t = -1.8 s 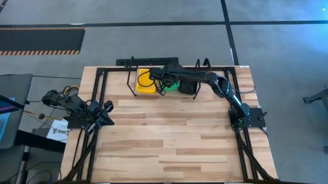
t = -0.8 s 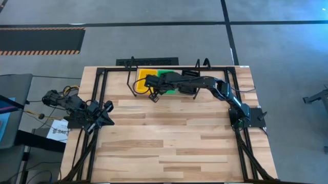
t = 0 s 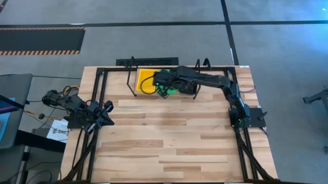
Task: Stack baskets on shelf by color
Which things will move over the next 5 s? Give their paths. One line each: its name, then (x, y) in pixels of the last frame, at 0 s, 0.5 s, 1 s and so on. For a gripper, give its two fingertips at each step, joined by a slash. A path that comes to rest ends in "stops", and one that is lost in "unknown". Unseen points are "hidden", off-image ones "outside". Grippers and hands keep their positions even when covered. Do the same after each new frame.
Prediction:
robot's left gripper: (114, 125)/(114, 125) (114, 125)/(114, 125) (114, 125)/(114, 125) (114, 124)/(114, 124) (114, 124)/(114, 125) (114, 124)/(114, 125) (116, 121)/(116, 121) (117, 123)/(117, 123) (120, 119)/(120, 119) (122, 118)/(122, 118) (123, 116)/(123, 116)
robot's right gripper: (169, 82)/(169, 82) (178, 83)/(178, 83) (180, 89)/(180, 89) (183, 85)/(183, 85) (178, 87)/(178, 87) (177, 85)/(177, 85) (200, 84)/(200, 83) (229, 94)/(228, 92) (234, 100)/(233, 98) (233, 109)/(232, 107) (221, 118)/(220, 116)

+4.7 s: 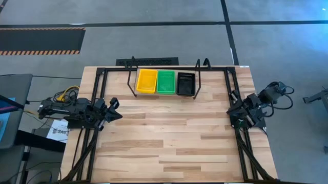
robot's left gripper: (122, 118)/(122, 118) (123, 117)/(123, 117) (124, 117)/(124, 117) (123, 117)/(123, 117) (124, 117)/(124, 117) (124, 119)/(124, 119) (125, 120)/(125, 120) (126, 120)/(126, 120) (128, 114)/(128, 114) stops
robot's right gripper: (228, 114)/(227, 112) (217, 121)/(216, 120) (217, 121)/(217, 119) (212, 121)/(211, 119) (208, 110)/(207, 109) (207, 111)/(207, 109) (207, 113)/(207, 111) stops

